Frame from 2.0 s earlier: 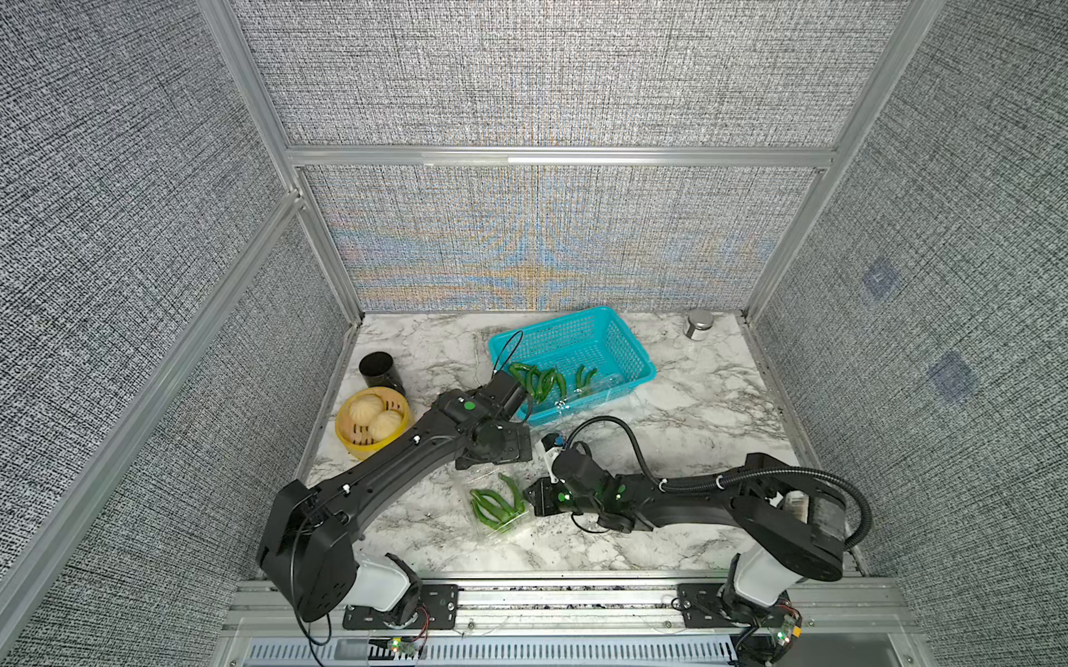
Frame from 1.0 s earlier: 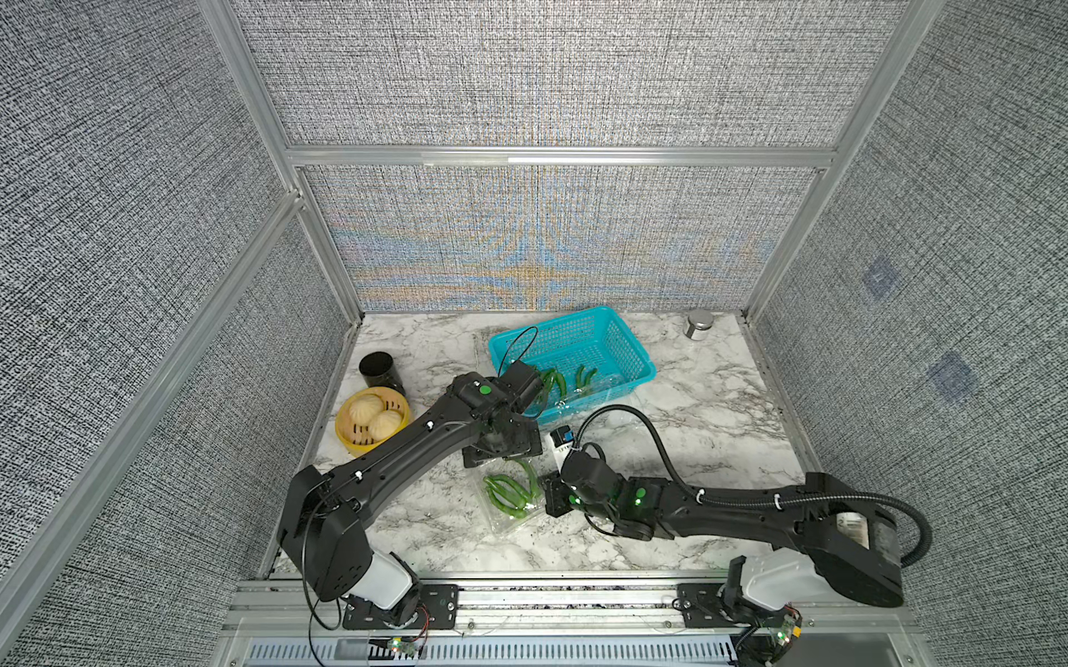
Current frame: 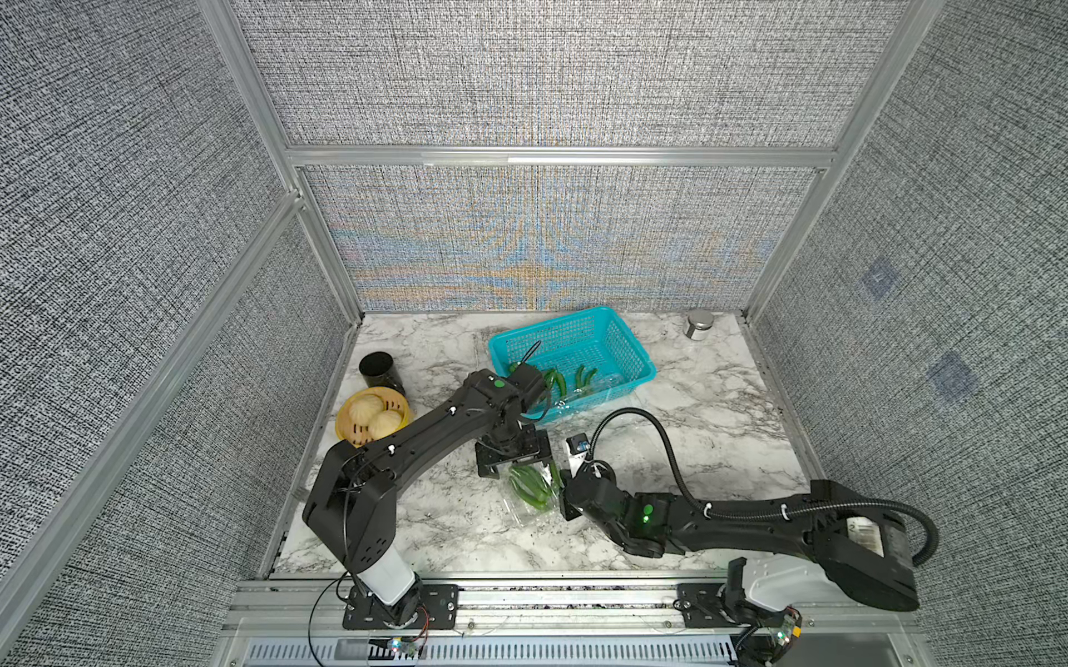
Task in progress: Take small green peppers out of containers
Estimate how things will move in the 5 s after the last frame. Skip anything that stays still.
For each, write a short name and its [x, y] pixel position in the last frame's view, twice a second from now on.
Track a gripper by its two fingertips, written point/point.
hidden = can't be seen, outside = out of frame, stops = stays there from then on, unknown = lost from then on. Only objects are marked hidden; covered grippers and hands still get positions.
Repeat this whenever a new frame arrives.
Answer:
robot's left gripper: [500, 476]/[543, 465] [474, 479]/[517, 469] [435, 469]/[479, 459] [480, 452]/[517, 442] [532, 466]/[557, 461] [540, 479]/[560, 476] [537, 476]/[558, 472] [541, 484]/[557, 484] [542, 484]/[557, 484] [550, 482]/[552, 482] [548, 472]/[551, 472]
robot's right gripper: [562, 472]/[562, 472] [565, 472]/[566, 472] [566, 477]/[567, 477] [547, 480]/[573, 477] [585, 471]/[610, 469] [593, 477]/[620, 476] stops

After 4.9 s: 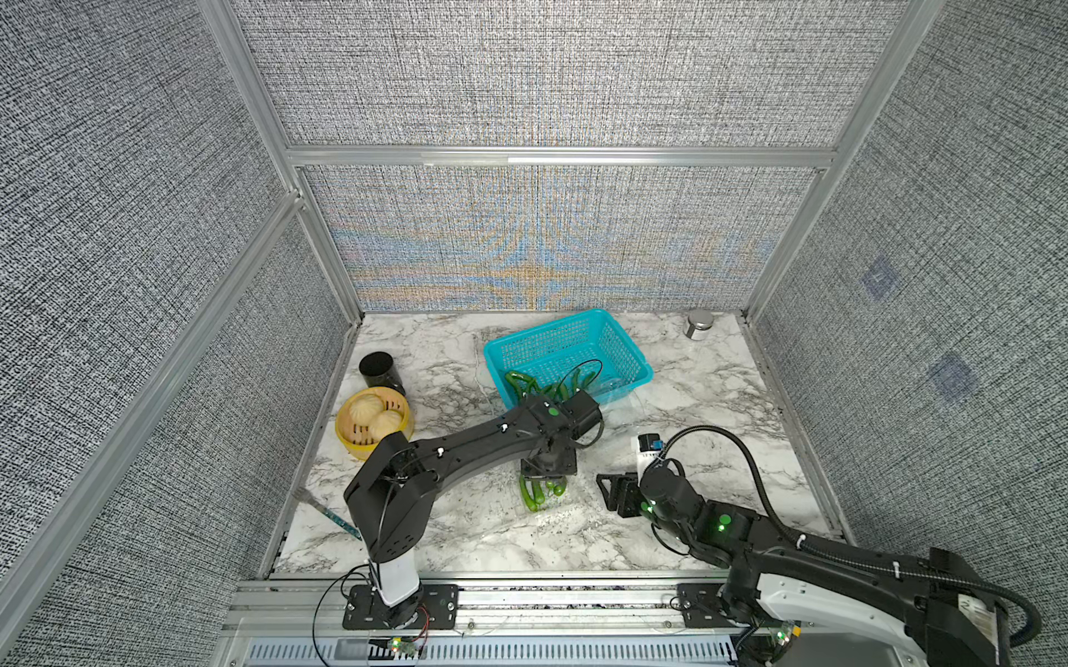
small green pepper: [526, 490] [526, 489] [526, 489] [526, 489] [526, 489] [526, 489] [528, 492] [531, 491] [536, 476] [544, 421] [546, 381]
small green pepper: [537, 487] [537, 484] [537, 484] [537, 484] [537, 484] [537, 484] [537, 487] [538, 488] [543, 473] [551, 419] [553, 378]
small green pepper: [547, 482] [555, 430] [546, 400] [546, 397] [547, 397] [547, 397] [547, 397] [547, 397] hidden hidden [547, 397]
small green pepper: [559, 480] [563, 432] [560, 395] [561, 392] [562, 394] hidden [562, 394] [562, 394] hidden hidden [562, 394]
robot's left gripper: [549, 474]/[552, 474] [553, 423]/[556, 423] [545, 362]/[548, 362] [538, 389]/[558, 387] [525, 376]/[560, 375] [528, 456]/[554, 457] [535, 479]/[558, 479] [541, 489]/[545, 489] [546, 471]/[549, 471] [545, 392]/[548, 392] [553, 356]/[556, 357]

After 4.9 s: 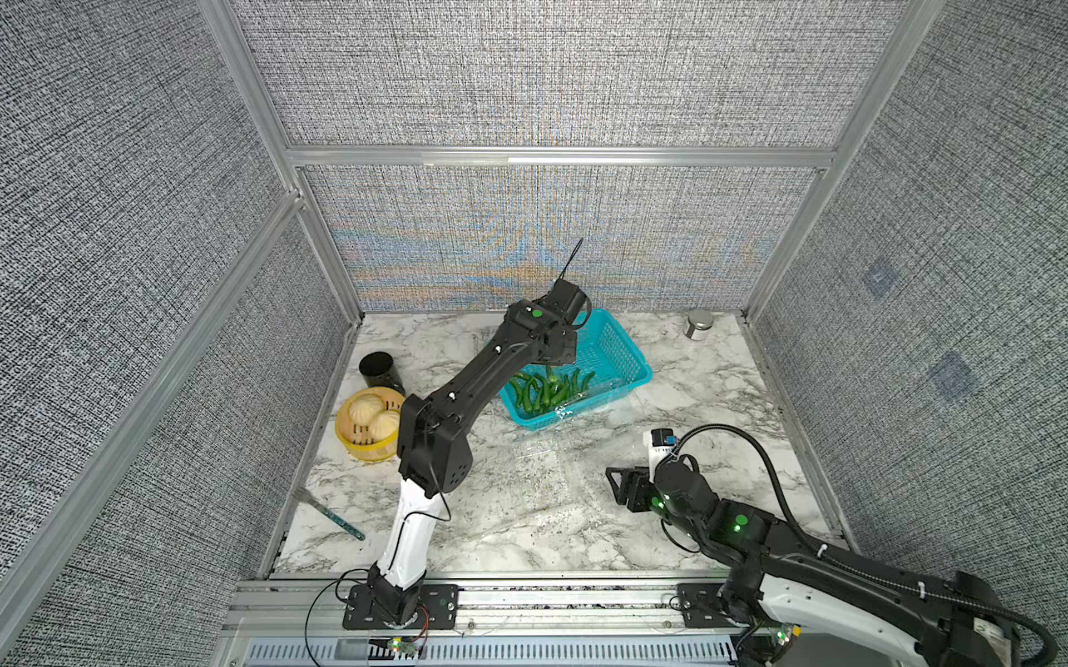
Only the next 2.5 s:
robot's left gripper: [553, 354]/[556, 354] [531, 348]/[572, 349] [410, 387]/[459, 378] [390, 408]/[433, 403] [393, 400]/[436, 396] [397, 400]/[439, 397]
robot's right gripper: [608, 470]/[634, 470] [621, 459]/[649, 460] [691, 408]/[729, 420] [681, 410]/[720, 413] [666, 404]/[705, 401] [666, 404]/[705, 401]

